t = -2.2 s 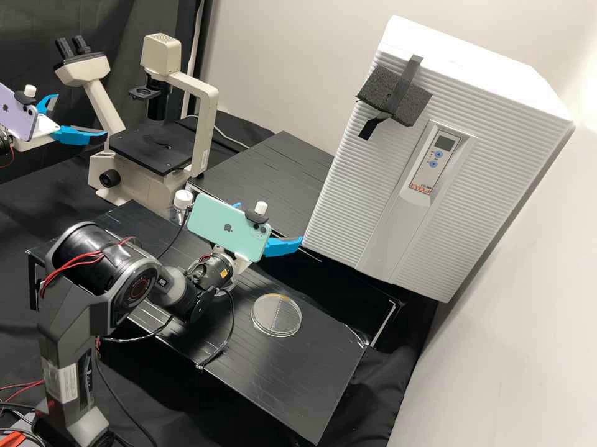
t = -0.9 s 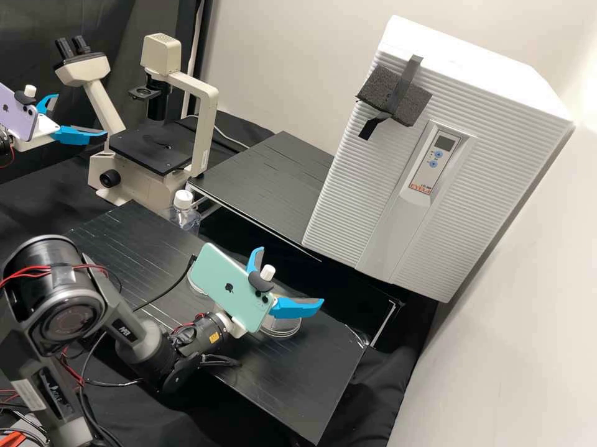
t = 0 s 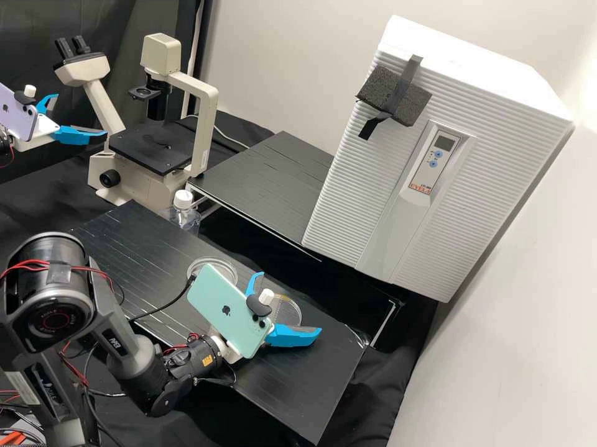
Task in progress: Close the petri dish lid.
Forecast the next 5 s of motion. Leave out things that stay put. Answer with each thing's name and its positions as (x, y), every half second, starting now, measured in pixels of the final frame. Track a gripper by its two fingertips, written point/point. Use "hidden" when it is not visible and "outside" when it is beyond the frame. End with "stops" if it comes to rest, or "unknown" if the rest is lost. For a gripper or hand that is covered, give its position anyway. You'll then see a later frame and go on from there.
clear petri dish lid with yellow tape: (276, 315) (276, 315) (276, 315) (276, 314) (275, 311) (273, 305) (260, 305) (252, 306) stops
robot's right gripper: (315, 334)/(261, 279) (309, 337)/(254, 283) (304, 327)/(262, 288) (308, 325)/(265, 289) (307, 322)/(263, 288) (311, 332)/(254, 281) (286, 288)/(219, 244) (281, 283)/(212, 240) (306, 336)/(250, 279) (304, 340)/(247, 287) (304, 337)/(245, 287)

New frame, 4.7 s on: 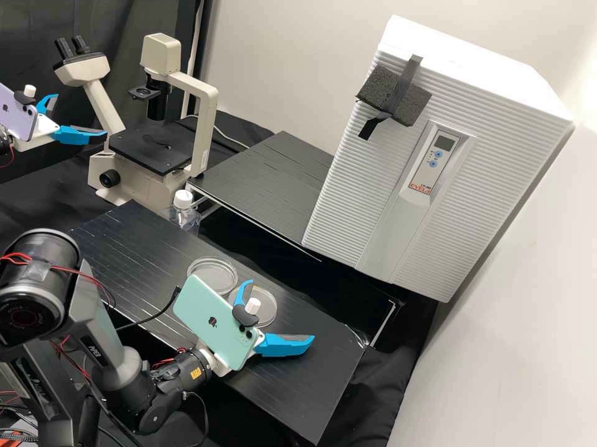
clear petri dish lid with yellow tape: (252, 306) (252, 306) (252, 306) (252, 306) (252, 306) (252, 305) (252, 305) (249, 300) (225, 263) (204, 242) (197, 248)
robot's right gripper: (306, 342)/(249, 289) (296, 327)/(233, 281) (290, 320)/(225, 277) (290, 329)/(226, 284) (281, 321)/(233, 290) (280, 319)/(232, 289) (281, 318)/(234, 288) (284, 313)/(237, 279) (269, 274)/(217, 242) (235, 240)/(177, 220) (230, 248)/(174, 233)

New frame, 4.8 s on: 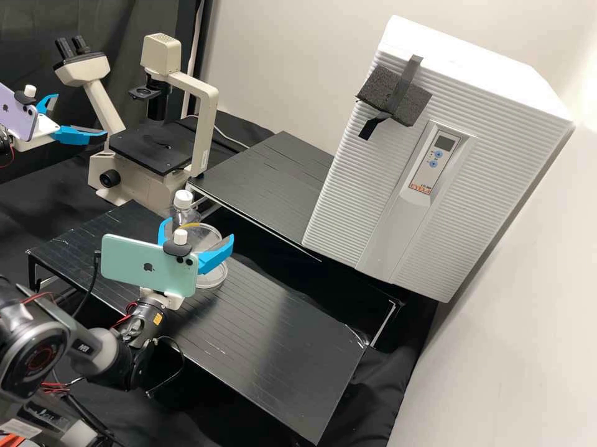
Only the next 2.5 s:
clear petri dish lid with yellow tape: (196, 245) (199, 254) (202, 262) (205, 268) (208, 271) (211, 274)
robot's right gripper: (229, 242)/(172, 226) (232, 258)/(176, 243) (236, 262)/(181, 249) (252, 280)/(181, 260) (255, 284)/(180, 262) (260, 283)/(186, 255)

